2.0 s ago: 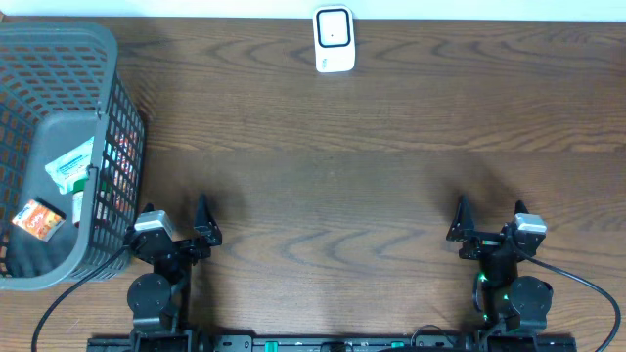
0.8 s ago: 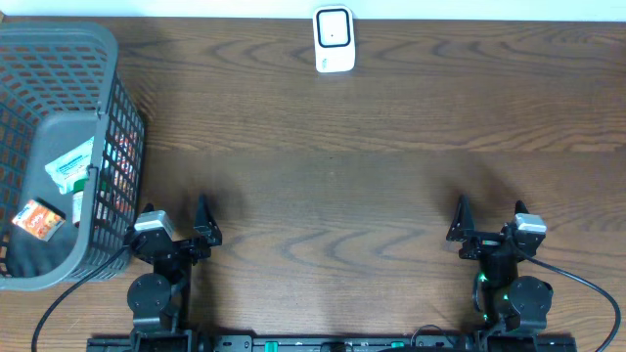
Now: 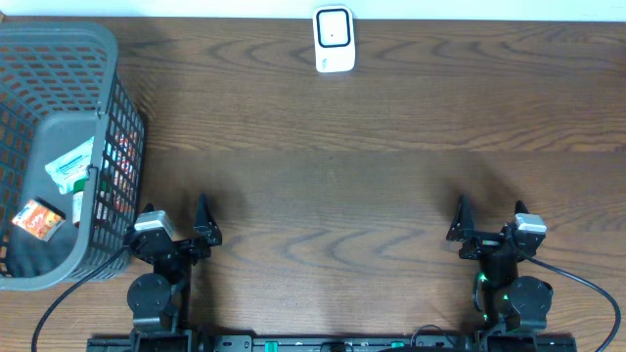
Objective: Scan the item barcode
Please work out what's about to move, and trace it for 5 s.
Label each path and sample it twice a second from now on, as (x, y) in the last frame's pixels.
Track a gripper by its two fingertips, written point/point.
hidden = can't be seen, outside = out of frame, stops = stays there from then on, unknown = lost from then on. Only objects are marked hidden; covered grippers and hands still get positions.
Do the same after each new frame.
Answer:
robot's left gripper: (150, 205)/(200, 197) (150, 205)/(200, 197) (150, 205)/(200, 197) (150, 205)/(200, 197) (160, 203)/(210, 198) (166, 188)/(218, 191) (168, 173)/(221, 171) (121, 149)/(180, 130) (16, 144)/(75, 101) outside/(29, 130) (32, 179)/(87, 158)

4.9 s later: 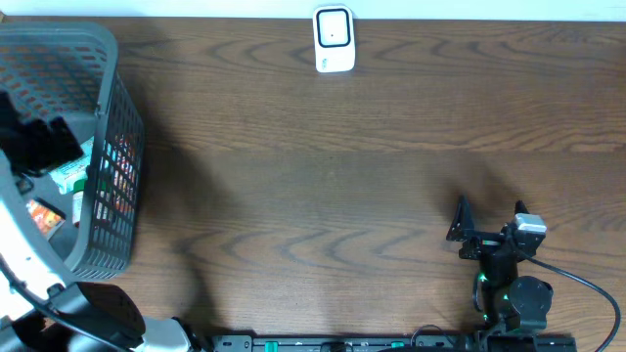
green-lidded jar: (88, 202) (90, 202) (90, 202) (90, 202) (90, 202) (88, 202) (85, 200) (81, 197) (68, 185) hidden hidden
robot's left gripper: (19, 176)/(75, 152) (48, 193)/(101, 177) (47, 198)/(99, 183) (52, 200)/(102, 186) (84, 201)/(114, 191) (85, 199)/(112, 190) (81, 200)/(110, 190) (69, 191)/(100, 181) (53, 178)/(86, 168) (24, 158)/(61, 146) outside/(19, 109)

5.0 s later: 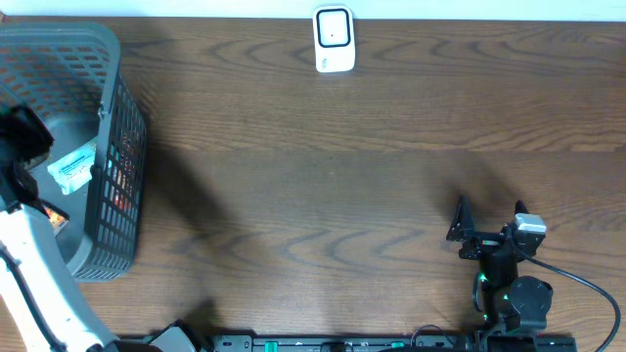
green-lidded jar: hidden (8, 90) (122, 57) (231, 56) (316, 97) (354, 153) (359, 167) stops
robot's left gripper: outside/(19, 109) outside/(25, 69) (108, 23)/(150, 26) (232, 27)/(270, 42) (315, 70)/(345, 86) (357, 132)/(381, 149) (357, 151)/(381, 168) (353, 144)/(386, 167) (335, 107)/(375, 131) (275, 84)/(322, 105) (73, 79)/(145, 68)

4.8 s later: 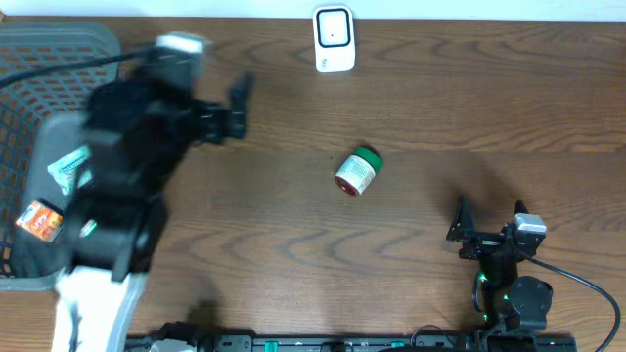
white and teal packet: (79, 164) (79, 164) (79, 164) (79, 164) (79, 164) (79, 164) (74, 162) (59, 160) (77, 177) (86, 185) (86, 185)
robot's left gripper: (172, 57)/(237, 71) outside/(28, 93) outside/(22, 119) (42, 182)/(55, 137) (62, 194)/(75, 151) (73, 191)/(78, 169) (61, 170)/(61, 168) outside (3, 112)/(5, 98) (24, 180)/(39, 132) (57, 181)/(96, 153)

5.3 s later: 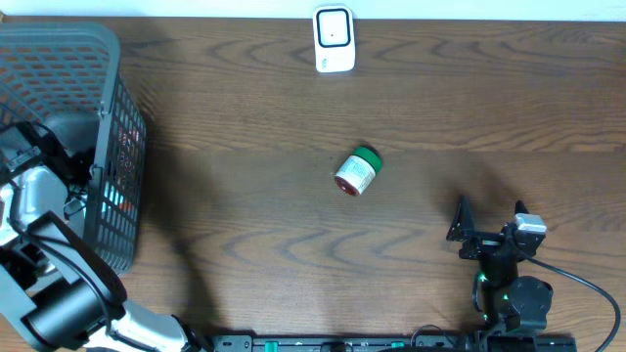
white and teal packet: (86, 185) (86, 185) (2, 83) (160, 75) (240, 130) (268, 159) (290, 168) (286, 181) stops
robot's left gripper: (65, 193)/(105, 168) (84, 192)/(97, 184) outside (151, 70)/(169, 69) (238, 138)/(254, 137) (261, 161)/(274, 161) (286, 161)/(300, 162) (274, 177)/(301, 178) (239, 124)/(288, 124) (77, 90)/(142, 71) outside/(28, 90)

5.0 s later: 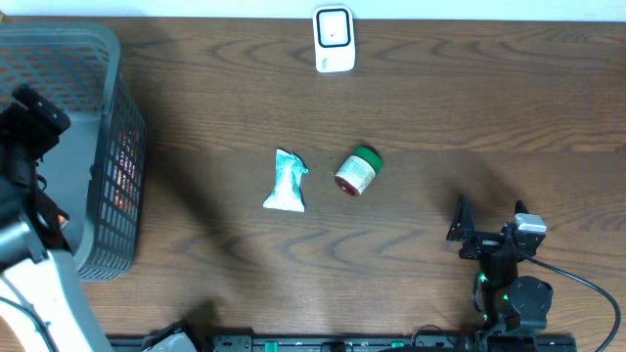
small orange box: (42, 220) (42, 220) hidden hidden hidden hidden hidden hidden (182, 74) (276, 113) (331, 155)
robot's left gripper: outside/(28, 90) outside/(42, 156) (2, 224)/(41, 184) (16, 239)/(50, 199) (28, 243)/(59, 205) (41, 234)/(57, 213) (5, 196)/(22, 172) (1, 146)/(17, 123) (140, 79)/(156, 72) (280, 112)/(301, 111) (324, 161)/(345, 162)

